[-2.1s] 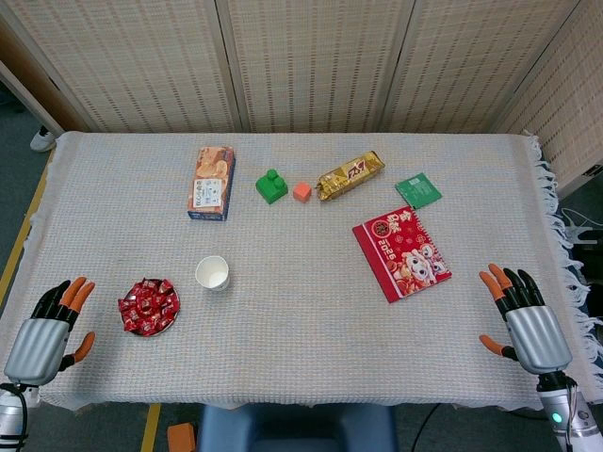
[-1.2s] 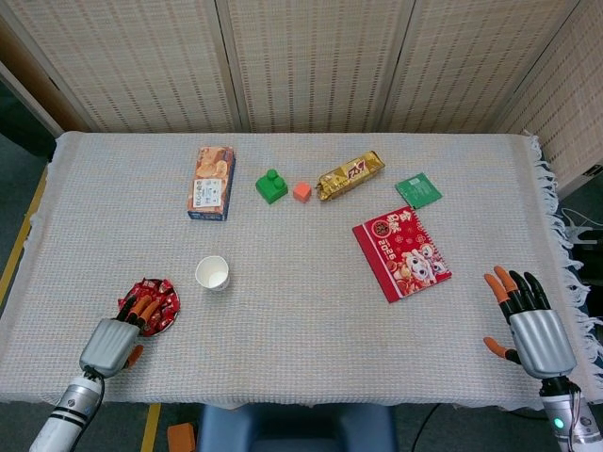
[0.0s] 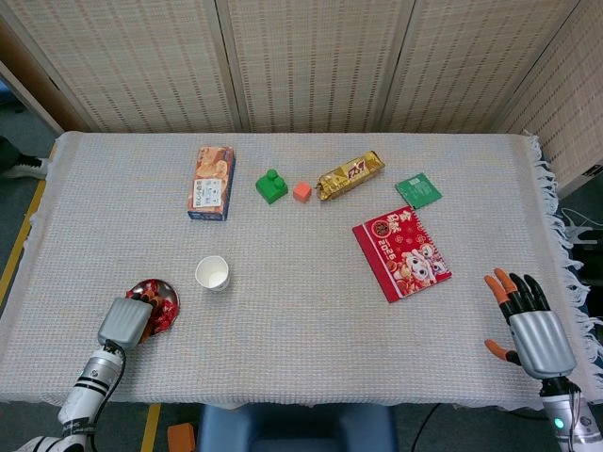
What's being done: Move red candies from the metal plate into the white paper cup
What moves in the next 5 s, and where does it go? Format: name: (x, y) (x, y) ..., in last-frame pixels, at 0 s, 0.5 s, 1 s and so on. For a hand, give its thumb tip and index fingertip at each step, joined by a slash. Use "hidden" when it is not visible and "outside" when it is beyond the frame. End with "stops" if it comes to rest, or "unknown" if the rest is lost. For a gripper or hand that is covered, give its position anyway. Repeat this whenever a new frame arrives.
left robot hand: (150, 326)/(156, 302) (152, 322)/(157, 301) (154, 315)/(156, 296) (155, 311)/(157, 294) (157, 303)/(159, 293) (157, 296)/(160, 286) (201, 269)/(203, 258) (234, 266)/(237, 255) (230, 271)/(241, 247) (195, 296)/(210, 259) (149, 324)/(164, 282)

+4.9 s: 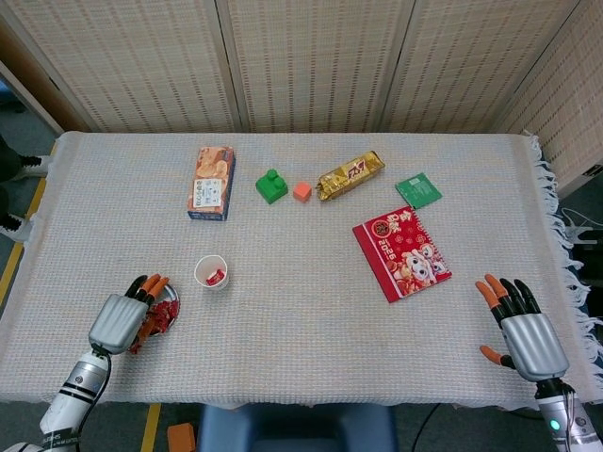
red wrapped candy: (162, 322) (160, 323) (159, 322) (156, 321) (159, 335) (158, 336) (166, 338) stops
red wrapped candy: hidden (144, 326) (146, 326) (147, 324) (149, 321) (150, 321) (156, 336) (159, 343) stops
left robot hand: (154, 321)/(168, 279) (138, 334)/(153, 292) (137, 336)/(147, 302) (140, 332)/(144, 313) (142, 331)/(146, 317) (142, 329)/(145, 317) (144, 327)/(147, 315) (147, 318)/(149, 306) (169, 299)/(170, 287) (224, 269)/(228, 257) (223, 268)/(225, 257)

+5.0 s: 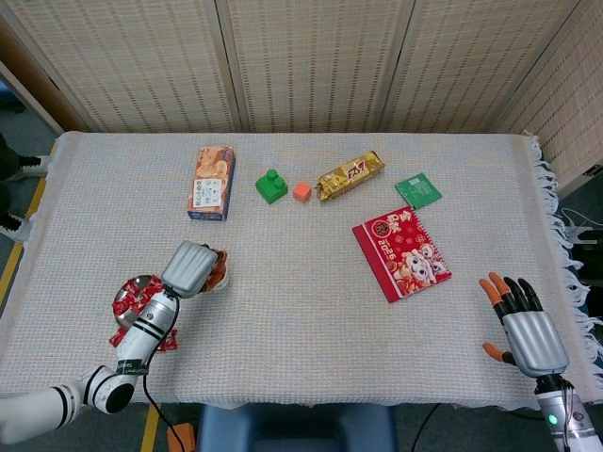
red wrapped candy: (171, 339) (171, 339) (171, 339) (171, 339) (171, 339) (171, 339) (171, 341) (163, 347) (157, 347) (167, 337) (217, 283)
left robot hand: (223, 268)/(225, 257) (220, 273)/(221, 258) (205, 288)/(222, 244) (148, 338)/(160, 290) (136, 366)/(148, 322) (153, 362)/(168, 327) (160, 353)/(172, 335) (159, 350)/(165, 339) (155, 346)/(160, 337) (163, 337)/(170, 323) (214, 283)/(221, 270)
right robot hand: (483, 345)/(480, 280) (481, 346)/(478, 282) (481, 347)/(477, 282) (475, 351)/(470, 287) (473, 364)/(465, 300) (471, 370)/(460, 306) (472, 370)/(461, 305) (472, 370)/(462, 305) (472, 370)/(462, 305) (474, 367)/(463, 302) (476, 362)/(468, 297)

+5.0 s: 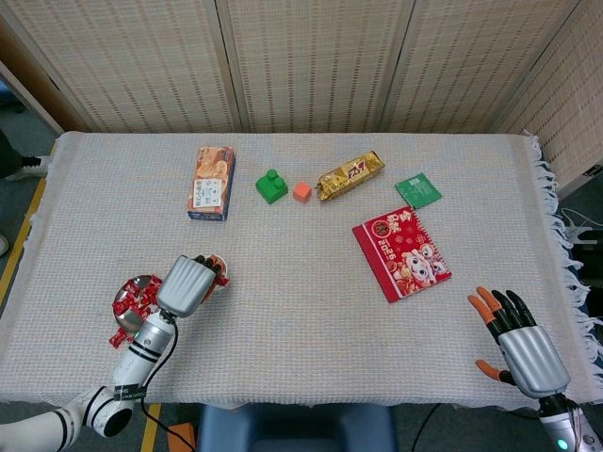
red wrapped candy: (220, 280) (227, 265) (245, 259) stops
left robot hand: (218, 280)/(224, 266) (219, 271)/(225, 254) (223, 281)/(237, 255) (243, 290)/(263, 259) (215, 312)/(233, 279) (142, 342)/(152, 307) (123, 360)/(129, 323) (124, 355)/(128, 320) (131, 358)/(136, 324) (144, 363)/(151, 333) (144, 356)/(147, 340)

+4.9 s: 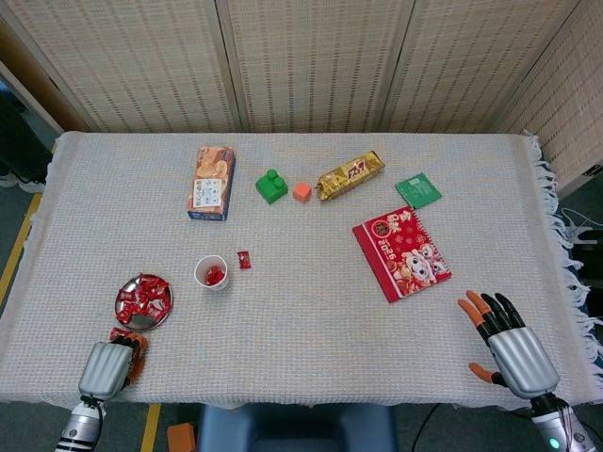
red wrapped candy: (138, 353) hidden (136, 361) (136, 368) (140, 363) (191, 296) (212, 275) stops
left robot hand: (143, 360)/(146, 343) (149, 343)/(152, 330) (139, 368)/(152, 342) (136, 372)/(140, 357) (141, 365)/(144, 352) (192, 298)/(196, 284) (209, 280)/(218, 259) (201, 284)/(213, 253) (147, 321)/(157, 280) (118, 341)/(125, 299) (120, 348)/(129, 305)

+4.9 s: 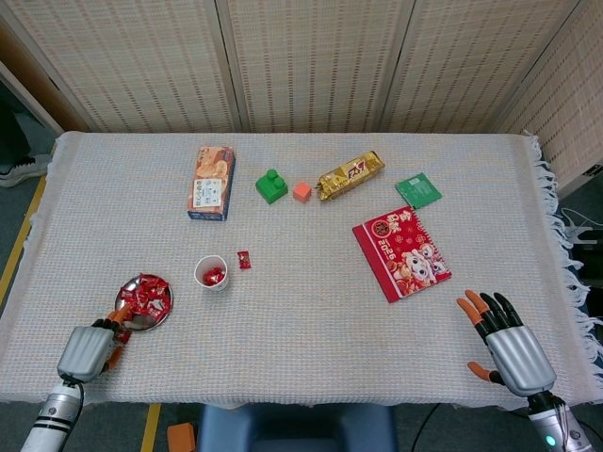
round metal plate: (144, 302) (144, 302) (146, 301) (152, 297) stops
red wrapped candy: (121, 335) (121, 335) (121, 335) (121, 335) (121, 335) (121, 336) (121, 337) (122, 338) (126, 331) (143, 308) (197, 272)
left robot hand: (122, 347)/(131, 304) (112, 351)/(120, 307) (116, 353)/(126, 308) (126, 349)/(138, 306) (123, 346)/(134, 313) (117, 346)/(122, 324) (120, 342)/(123, 326) (121, 342)/(124, 327) (124, 335)/(127, 319) (141, 309)/(142, 295) (194, 275)/(197, 258)

